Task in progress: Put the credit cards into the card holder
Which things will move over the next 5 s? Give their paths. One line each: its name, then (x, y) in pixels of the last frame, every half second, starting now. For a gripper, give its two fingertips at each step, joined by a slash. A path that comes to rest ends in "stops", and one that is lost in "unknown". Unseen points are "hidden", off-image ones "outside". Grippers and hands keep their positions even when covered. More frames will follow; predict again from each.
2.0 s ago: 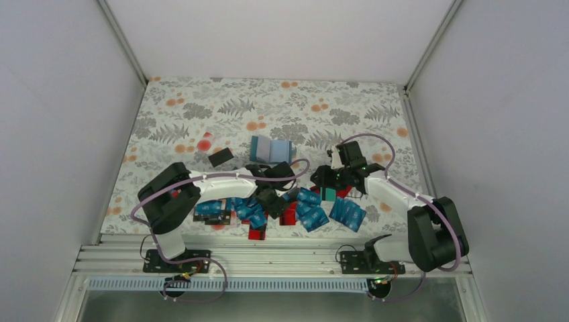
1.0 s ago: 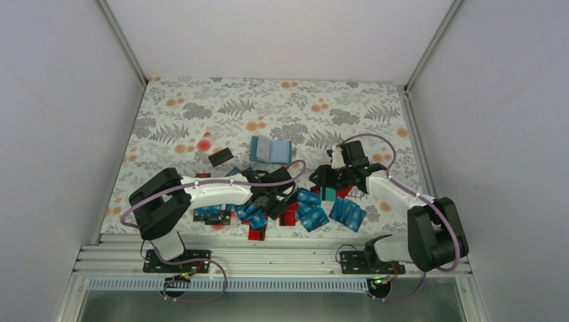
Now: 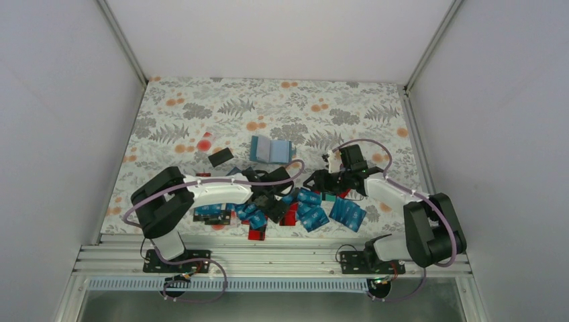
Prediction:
blue credit card: (289, 197) (289, 197) (289, 190) (291, 173) (296, 165) (288, 153) (282, 151) (280, 152) (277, 150) (271, 144) (265, 142)
robot's left gripper: (268, 203)/(283, 216) (270, 204)/(282, 214) (272, 202)/(283, 212) (276, 181)/(289, 187) (282, 174)/(295, 180) (269, 159)/(294, 168) (260, 144)/(272, 150) (267, 151)/(271, 155) (270, 152)/(270, 153) (259, 150)/(259, 150) (262, 144)/(263, 144)
robot's right gripper: (304, 184)/(313, 187) (304, 185)/(313, 188) (303, 183)/(312, 186) (298, 174)/(304, 176) (292, 169)/(294, 170) (290, 160)/(291, 160) (285, 151)/(285, 151) (282, 152)/(281, 151) (279, 152)/(279, 150) (278, 149)/(284, 148) (274, 146)/(280, 146)

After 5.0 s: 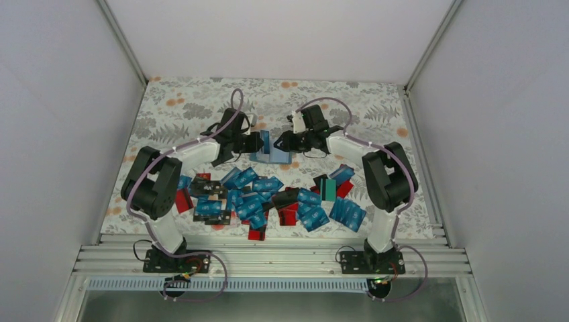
blue credit card: (265, 142) (267, 141) (268, 141) (269, 142) (270, 145) (270, 148) (271, 149) (272, 150) (274, 151) stops
robot's left gripper: (262, 143)/(263, 143) (264, 141)/(264, 141) (265, 143)/(266, 142) (267, 143)/(268, 143) (267, 145)/(267, 145) (269, 149)/(269, 149) (268, 149)/(268, 149) (267, 151)/(267, 151) (269, 152)/(270, 152) stops
robot's right gripper: (274, 145)/(280, 146) (288, 150)/(292, 151) (291, 156)/(294, 156) stops

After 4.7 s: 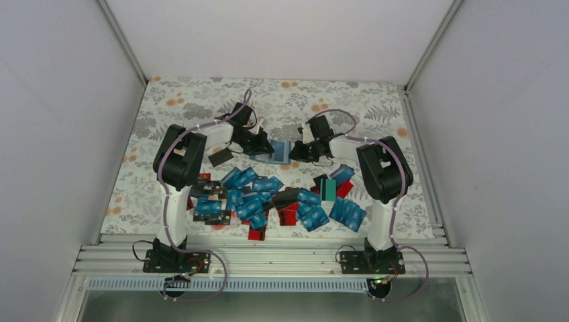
robot's left gripper: (273, 152)/(274, 152) (274, 152)/(275, 152) (275, 153)/(279, 152) (271, 153)/(285, 152) (260, 150)/(281, 150) (269, 150)/(275, 151) stops
robot's right gripper: (289, 157)/(291, 157) (289, 157)/(291, 157) (289, 157)/(291, 157) (288, 157)/(290, 157) (287, 157)/(290, 157) (283, 149)/(287, 150) (278, 150)/(282, 151) (278, 152)/(284, 154) (278, 152)/(285, 154) (277, 150)/(283, 152) (272, 149)/(279, 150)

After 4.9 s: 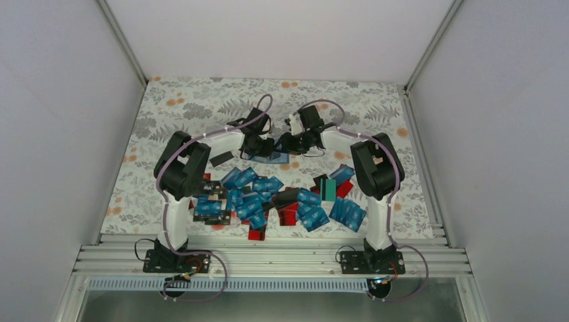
robot's left gripper: (270, 153)/(271, 153) (268, 152)/(268, 152) (255, 145)/(255, 145) (239, 159)/(239, 159) (245, 153)/(246, 153) (269, 149)/(269, 149) (286, 165)/(292, 167) (291, 187)/(299, 190) (293, 195)/(302, 198) (299, 194)/(306, 196) (303, 194)/(305, 195)
robot's right gripper: (273, 150)/(279, 151) (268, 148)/(274, 148) (258, 144)/(264, 144) (245, 150)/(250, 150) (249, 140)/(255, 140) (281, 145)/(289, 145) (305, 170)/(315, 170) (315, 202)/(322, 203) (315, 207)/(320, 209) stops

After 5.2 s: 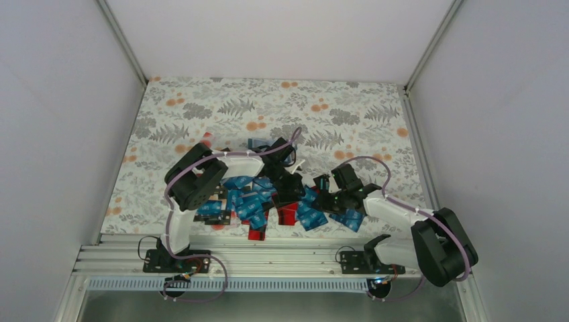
blue credit card: (307, 195) (302, 158) (298, 121) (300, 110) (303, 106) (305, 103) (307, 108) (303, 113) (288, 133) (278, 145) (277, 146)
robot's left gripper: (304, 195)/(305, 195) (299, 164)/(300, 164) (291, 121)/(291, 121) (294, 116)/(295, 116) (297, 114)/(297, 114) (299, 114)/(299, 114) (292, 120)/(294, 120) (251, 125)/(259, 126) (256, 135)/(263, 142) (265, 140)/(268, 146) (266, 143)/(268, 147)
robot's right gripper: (313, 205)/(318, 206) (308, 168)/(318, 171) (302, 127)/(309, 132) (301, 115)/(305, 121) (306, 107)/(308, 111) (308, 106)/(308, 106) (310, 109)/(311, 110) (309, 114)/(310, 114) (290, 135)/(290, 135) (282, 145)/(282, 144) (280, 146)/(280, 146)

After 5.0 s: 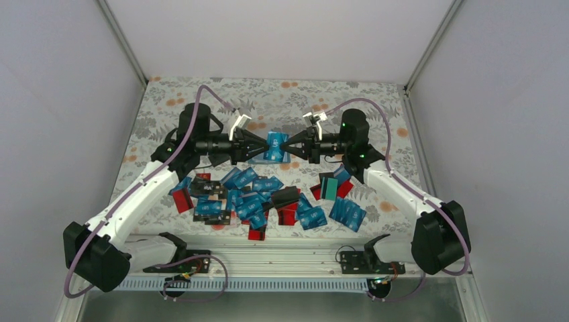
blue credit card: (276, 146) (275, 141) (267, 145) (264, 146) (264, 145) (264, 146) (263, 145) (262, 145) (263, 146) stops
robot's right gripper: (280, 147)/(280, 146) (279, 141)/(281, 136) (277, 138)/(283, 137) (279, 147)/(283, 148) (287, 153)/(290, 153) stops

